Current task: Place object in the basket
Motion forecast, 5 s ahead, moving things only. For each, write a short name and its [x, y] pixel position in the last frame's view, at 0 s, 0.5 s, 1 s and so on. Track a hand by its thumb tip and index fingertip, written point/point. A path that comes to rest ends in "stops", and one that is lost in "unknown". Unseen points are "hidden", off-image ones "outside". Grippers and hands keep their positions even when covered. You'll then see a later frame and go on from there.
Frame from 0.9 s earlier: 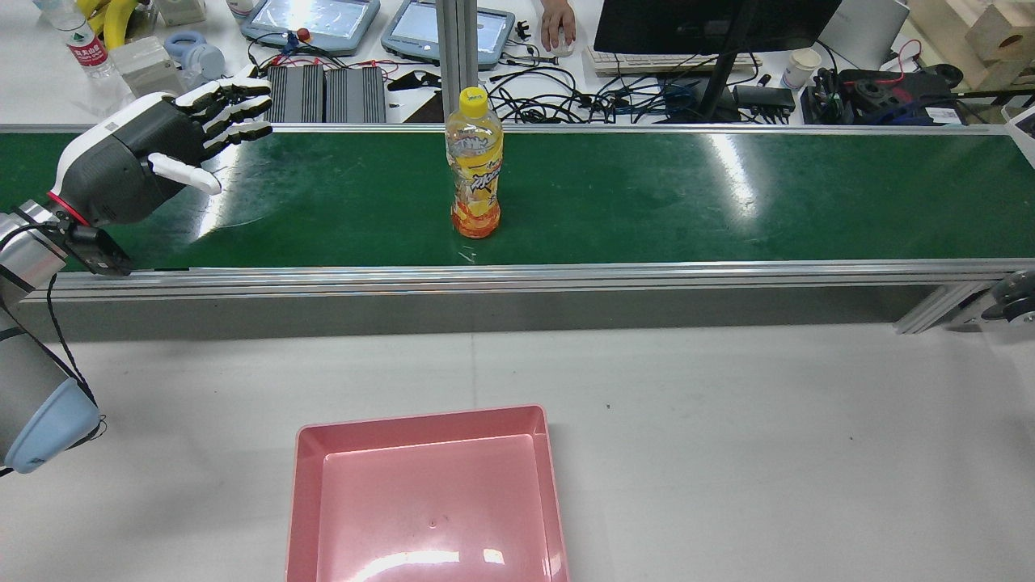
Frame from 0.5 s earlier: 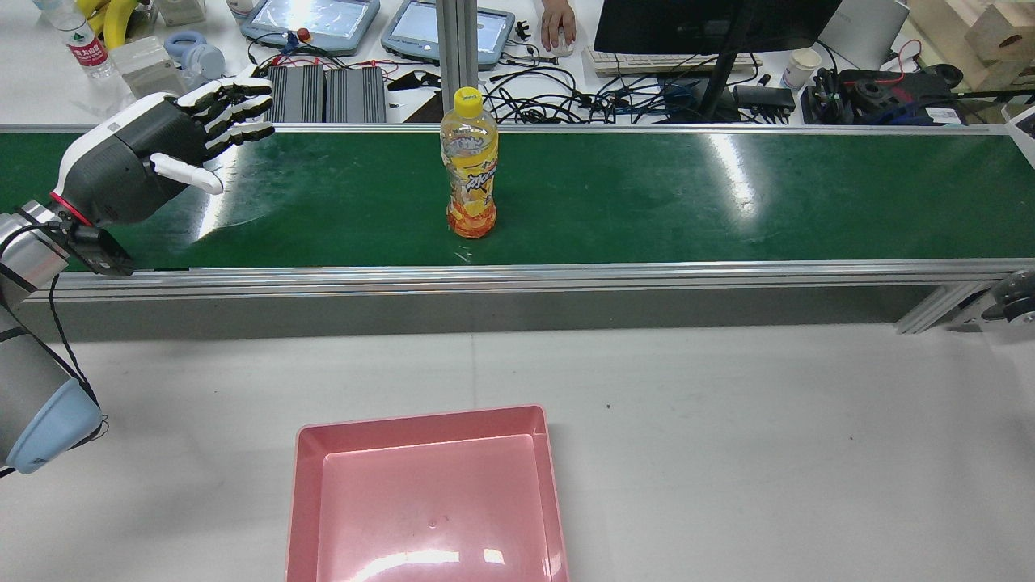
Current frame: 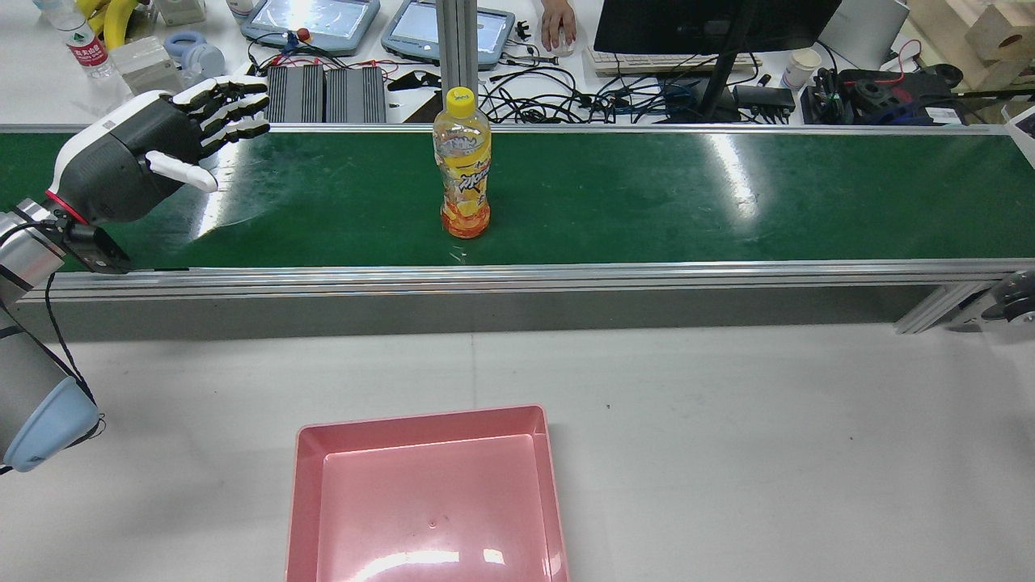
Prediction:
orange drink bottle with yellow cap: [464, 167] [458, 167] [451, 167] [443, 167] [436, 167] [430, 167] [423, 167] [415, 167] [409, 167] [404, 166] [397, 165]
left black and white robot hand: [215, 186]/[267, 86] [226, 181]/[276, 78] [255, 188]/[302, 82] [284, 195]/[328, 87] [312, 201]/[353, 93] [340, 207]/[378, 100] [366, 211]/[402, 104] [381, 203]/[421, 98] [392, 199]/[434, 94] [398, 201]/[435, 97] [412, 200]/[437, 120]

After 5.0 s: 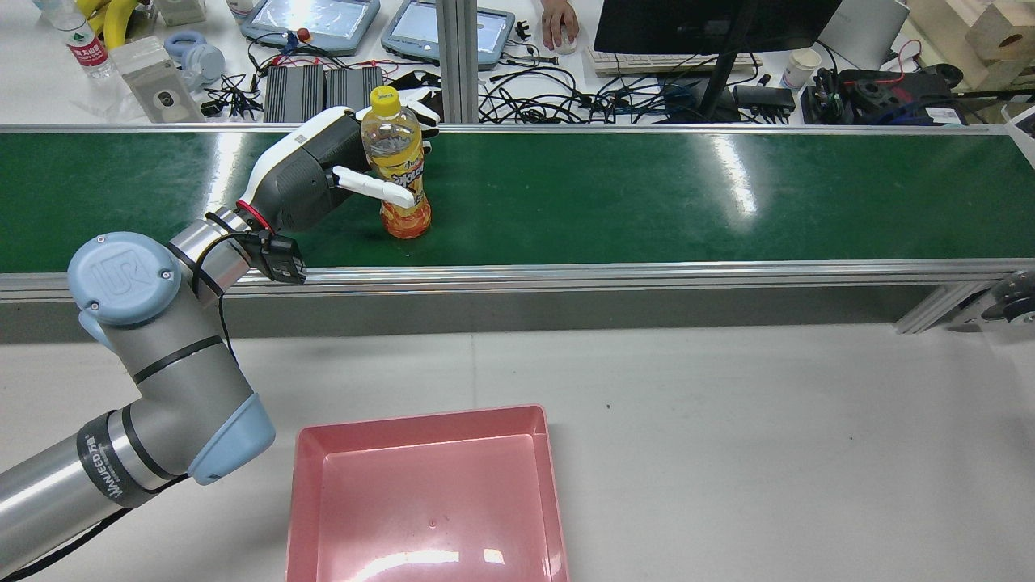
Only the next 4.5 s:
orange drink bottle with yellow cap: [398, 165] [390, 163] [369, 185] [348, 208] [375, 297] [402, 360] [409, 394] [372, 470] [334, 533] [333, 532]
left black and white robot hand: [412, 202]/[438, 116] [408, 177]/[422, 164] [383, 199]/[401, 188] [359, 222]/[379, 211] [389, 317]/[408, 305] [417, 382]/[435, 369] [447, 402]/[474, 312] [449, 417]/[493, 276] [437, 436]/[496, 279] [437, 454]/[503, 280]

